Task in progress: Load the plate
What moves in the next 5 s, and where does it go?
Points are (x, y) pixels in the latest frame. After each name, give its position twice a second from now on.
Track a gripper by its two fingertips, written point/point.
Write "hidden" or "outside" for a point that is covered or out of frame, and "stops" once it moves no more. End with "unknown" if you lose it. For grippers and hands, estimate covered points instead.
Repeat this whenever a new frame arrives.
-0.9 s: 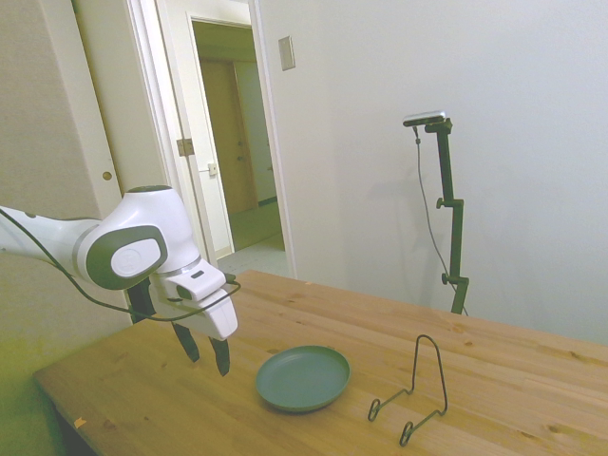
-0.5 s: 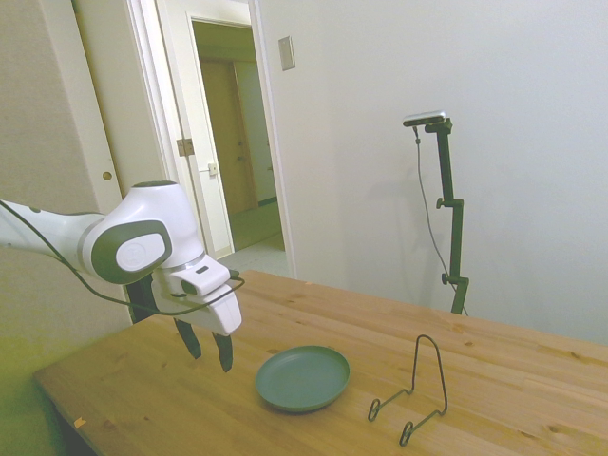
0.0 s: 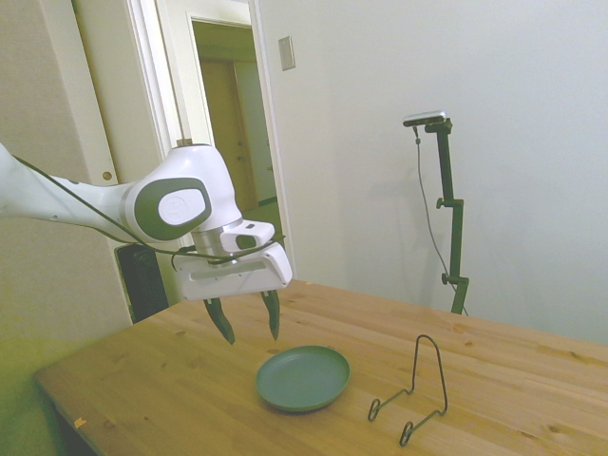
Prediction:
green plate: (303, 379) (303, 379) (303, 379) (303, 379) (303, 379) (303, 379) (303, 379) (303, 379) (303, 379) (296, 372) (287, 374)
gripper: (278, 334)/(238, 339) (302, 333)/(262, 344) (336, 324)/(299, 340) (352, 330)/(317, 345) (354, 343)/(319, 355) (355, 355)/(321, 360) (346, 354)/(314, 356) (343, 352)/(312, 353) (341, 352)/(319, 354) (333, 356)/(326, 356) (325, 357)/(325, 357)

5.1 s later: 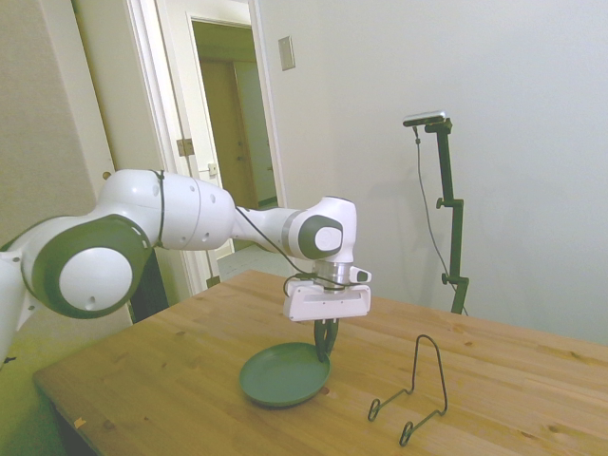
green plate: (285, 374) (273, 365) (292, 339) (337, 321) (391, 325) (421, 327) (425, 355) (427, 352) (426, 359) (426, 362) (428, 366)
gripper: (323, 355)/(323, 355) (307, 331)/(307, 331) (316, 295)/(316, 295) (351, 270)/(351, 270) (403, 267)/(403, 267) (428, 266)/(428, 266) (430, 294)/(430, 294) (429, 291)/(429, 291) (425, 299)/(425, 299) (422, 302)/(422, 302) (424, 305)/(424, 305)

